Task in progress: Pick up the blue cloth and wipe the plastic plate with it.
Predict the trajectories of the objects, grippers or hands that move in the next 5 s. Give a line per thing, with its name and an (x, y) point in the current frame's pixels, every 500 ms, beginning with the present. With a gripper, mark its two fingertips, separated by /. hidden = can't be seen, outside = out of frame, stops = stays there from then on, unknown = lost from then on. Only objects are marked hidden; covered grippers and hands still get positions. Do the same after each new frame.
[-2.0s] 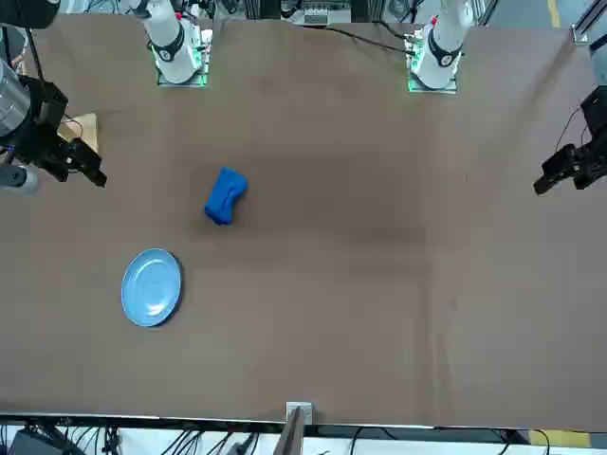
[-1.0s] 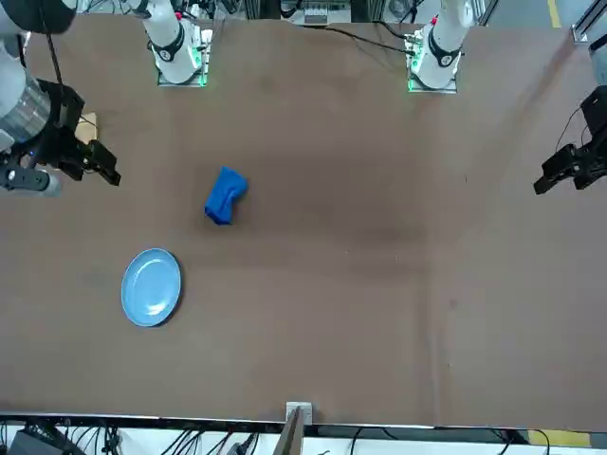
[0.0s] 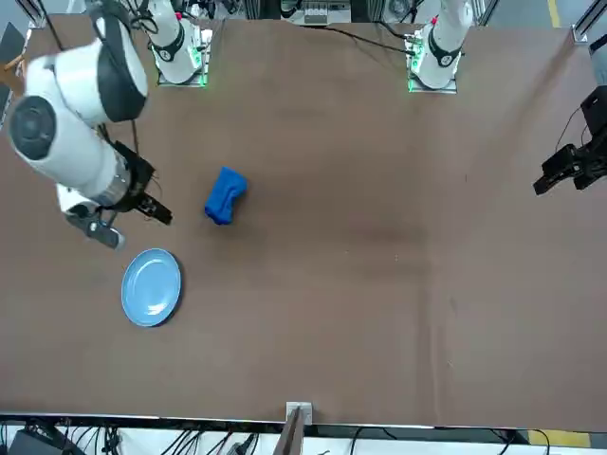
blue cloth: (226, 195) (226, 195) (226, 195) (226, 195) (226, 195) (226, 195) (226, 195) (225, 197) (222, 203) (207, 214) (183, 226)
left gripper: (168, 225)/(172, 216) (201, 227)/(206, 218) (219, 221)/(227, 213) (227, 218)/(239, 209) (227, 213)/(242, 205) (226, 208)/(243, 202) (226, 206)/(241, 202) (227, 205)/(237, 201) (224, 208)/(232, 204) (209, 217)/(215, 212) (184, 228)/(189, 222)

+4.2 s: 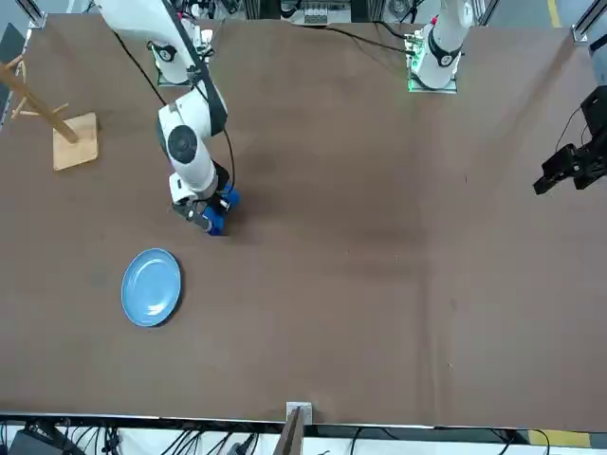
blue cloth: (219, 208) (195, 220) (171, 232) (147, 245) (138, 266) (136, 275) (136, 279) stops
left gripper: (222, 211)/(229, 207) (197, 223)/(202, 217) (171, 234)/(176, 227) (146, 246)/(150, 238) (136, 266)/(139, 258) (135, 275)/(138, 267) (137, 280)/(140, 272) (141, 284)/(144, 276) stops

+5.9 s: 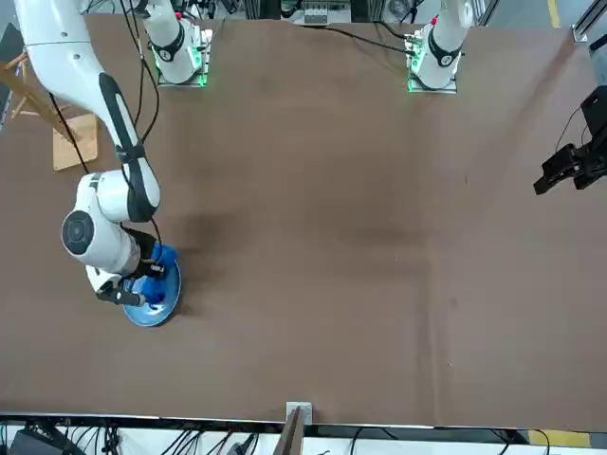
blue cloth: (158, 274) (160, 282) (147, 296) (139, 296) (141, 290) (148, 283) (154, 284) (151, 293) (148, 302) (141, 304) (142, 302)
left gripper: (162, 276)/(164, 268) (163, 283)/(166, 276) (152, 298)/(154, 290) (143, 298)/(146, 291) (146, 291)/(148, 284) (154, 286)/(157, 278) (160, 288)/(163, 280) (157, 297)/(160, 290) (154, 307)/(157, 299) (146, 308)/(149, 300) (147, 305)/(150, 298)

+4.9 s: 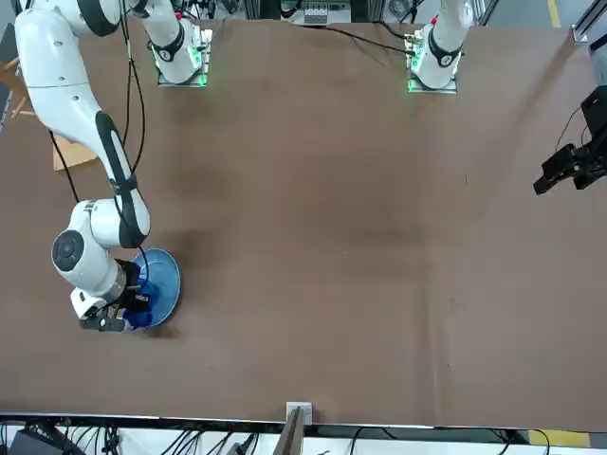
blue cloth: (141, 303) (143, 298) (150, 291) (155, 292) (154, 301) (148, 305) (146, 302) (149, 290) (159, 282) (156, 295) (141, 296)
left gripper: (146, 307)/(149, 300) (151, 300)/(154, 293) (157, 294)/(160, 286) (161, 296)/(164, 288) (162, 307)/(165, 299) (154, 311)/(157, 303) (152, 307)/(155, 299) (156, 293)/(158, 285) (167, 285)/(170, 278) (164, 300)/(166, 292) (146, 301)/(148, 293)

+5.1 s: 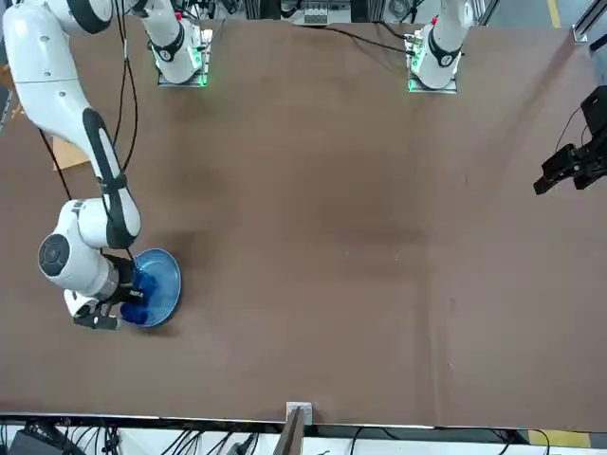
blue cloth: (138, 297) (140, 283) (154, 273) (157, 283) (153, 290) (145, 288) (143, 285) (150, 282) (152, 274) (186, 245) (221, 215)
left gripper: (141, 301)/(143, 294) (147, 286)/(149, 279) (160, 275)/(162, 268) (163, 287)/(165, 279) (159, 295)/(161, 287) (150, 293)/(152, 285) (147, 290)/(149, 282) (153, 286)/(155, 278) (155, 277)/(156, 269) (192, 248)/(194, 240) (230, 219)/(232, 211)

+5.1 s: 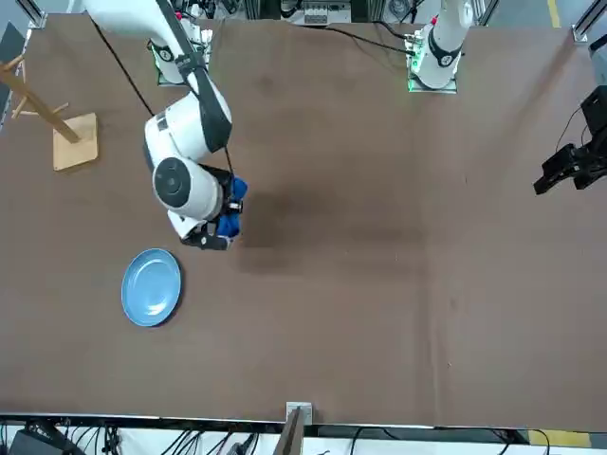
blue cloth: (230, 208) (232, 190) (231, 187) (232, 197) (232, 205) stops
left gripper: (239, 211)/(241, 204) (240, 191)/(242, 184) (240, 188)/(242, 180) (238, 200)/(241, 190) (230, 216)/(233, 206) (190, 241)/(193, 233) (141, 249)/(145, 240) (105, 216)/(109, 208) (78, 188)/(82, 181) (76, 176)/(80, 168) (77, 174)/(82, 166)

